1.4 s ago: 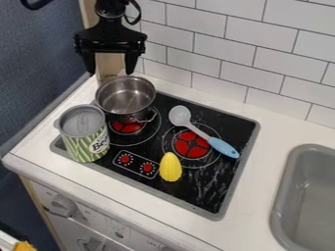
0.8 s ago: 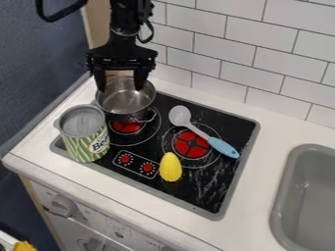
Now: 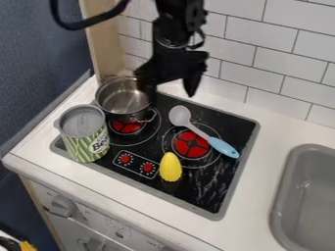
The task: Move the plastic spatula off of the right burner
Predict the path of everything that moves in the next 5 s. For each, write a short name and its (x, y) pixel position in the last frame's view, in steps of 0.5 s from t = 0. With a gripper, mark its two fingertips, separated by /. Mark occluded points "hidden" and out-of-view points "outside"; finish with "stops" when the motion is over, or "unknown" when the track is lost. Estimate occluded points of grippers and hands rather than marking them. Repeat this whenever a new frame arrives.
grey plastic ladle with blue handle: (202, 133) (202, 133) (203, 132) (205, 132) (208, 131) (213, 129) (215, 132) (198, 149) (170, 170) (148, 192) (157, 193)
black robot gripper: (152, 104)/(191, 96) (182, 127)/(217, 114) (203, 143)/(232, 128) (210, 149)/(230, 135) (216, 155)/(228, 142) (222, 155)/(234, 143) (224, 161)/(241, 152) (204, 182)/(227, 175) (173, 207)/(198, 201) (149, 230)/(175, 226) (158, 227)/(183, 223)

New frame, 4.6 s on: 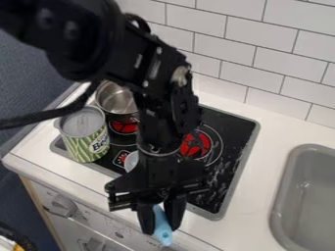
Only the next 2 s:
grey plastic ladle with blue handle: (148, 197) (159, 192) (176, 174) (192, 165) (201, 160)
black robot gripper: (148, 234)/(174, 229) (160, 226)/(185, 222) (182, 203)/(204, 196) (199, 194)/(220, 186) (209, 189)/(229, 180)

